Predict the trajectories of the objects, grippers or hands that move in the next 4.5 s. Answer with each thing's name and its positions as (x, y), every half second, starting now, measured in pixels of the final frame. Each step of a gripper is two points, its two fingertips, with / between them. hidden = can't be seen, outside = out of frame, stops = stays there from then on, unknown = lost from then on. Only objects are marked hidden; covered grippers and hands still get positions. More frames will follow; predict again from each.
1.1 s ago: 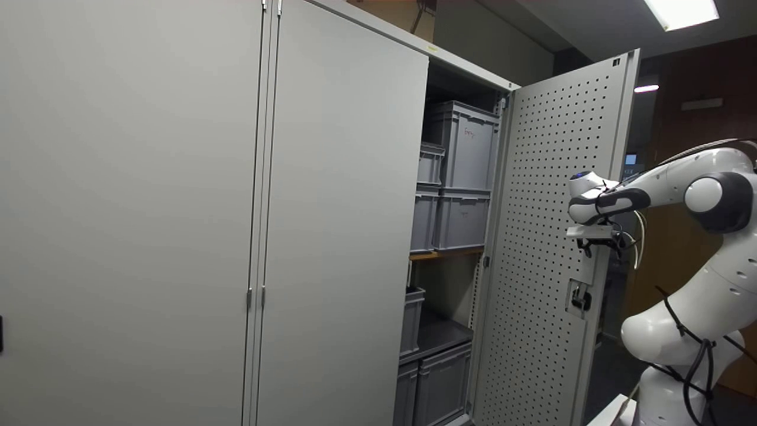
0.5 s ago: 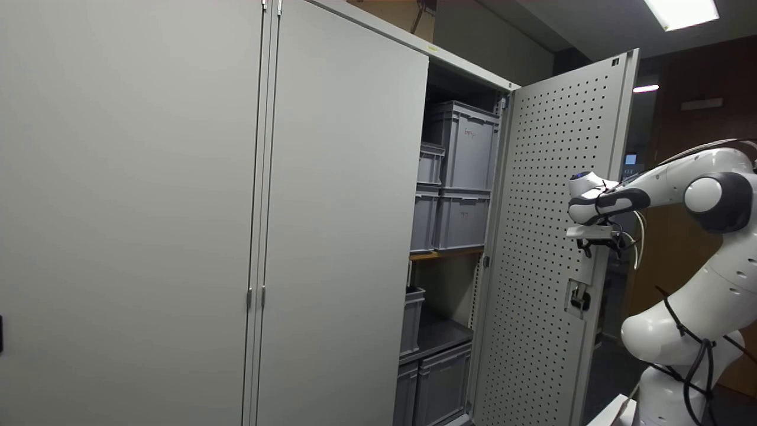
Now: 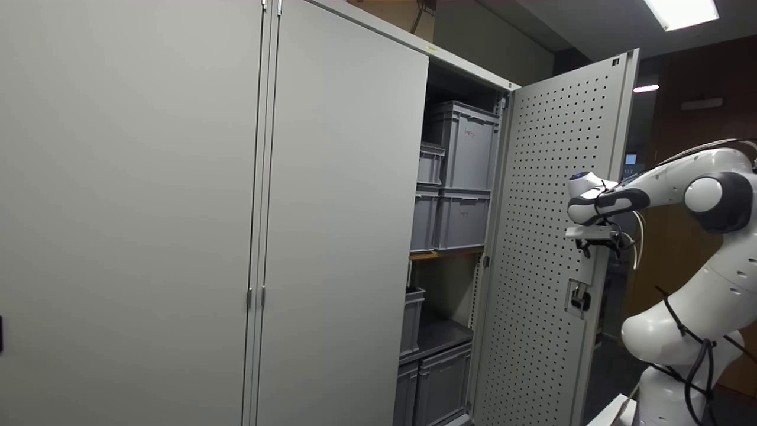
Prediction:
gripper: (617, 258)/(590, 257) (608, 256)/(582, 256) (598, 252)/(572, 253) (592, 245)/(566, 249) (574, 241)/(549, 244) (558, 240)/(535, 240) (547, 238)/(526, 237) (535, 234)/(516, 232) (523, 230)/(507, 228) (520, 230)/(504, 228)

